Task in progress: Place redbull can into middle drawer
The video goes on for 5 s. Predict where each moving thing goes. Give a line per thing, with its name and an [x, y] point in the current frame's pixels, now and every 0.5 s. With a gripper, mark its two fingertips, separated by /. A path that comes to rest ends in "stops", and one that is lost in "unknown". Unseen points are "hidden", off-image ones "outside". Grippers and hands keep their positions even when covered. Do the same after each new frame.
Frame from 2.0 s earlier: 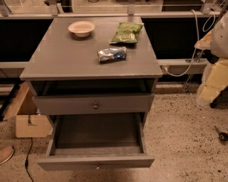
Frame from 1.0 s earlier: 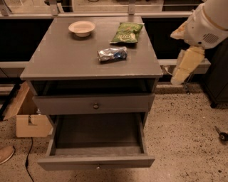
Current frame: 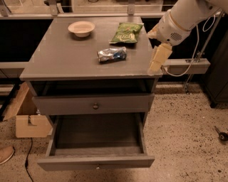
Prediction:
crushed silver and blue Red Bull can: [112, 54] [112, 54] [112, 54] [112, 54] [111, 56] [111, 58] [110, 60] [118, 59] [126, 59] [139, 64] [153, 69]
robot gripper with tan fingers: [151, 74]/[150, 66] [140, 69]/[139, 60] [129, 68]/[128, 59] [123, 69]/[122, 59] [119, 69]/[118, 59] [116, 68]/[116, 59] [113, 67]/[113, 58] [121, 67]/[120, 58] [128, 67]/[127, 58] [140, 73]/[139, 64] [153, 78]/[152, 69]

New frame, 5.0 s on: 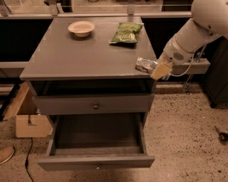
crushed silver and blue Red Bull can: [153, 69] [151, 84] [144, 105] [128, 118] [126, 123] [123, 130] [119, 136] [114, 138] [110, 140] [109, 141] [109, 142]
robot gripper with tan fingers: [153, 78]/[152, 69] [150, 93]/[149, 84] [143, 114]/[142, 105] [127, 128]/[127, 119] [125, 132]/[125, 124] [122, 138]/[122, 130] [117, 144]/[118, 137] [112, 146]/[113, 138] [108, 147]/[109, 140] [107, 147]/[109, 140] [106, 148]/[109, 139]

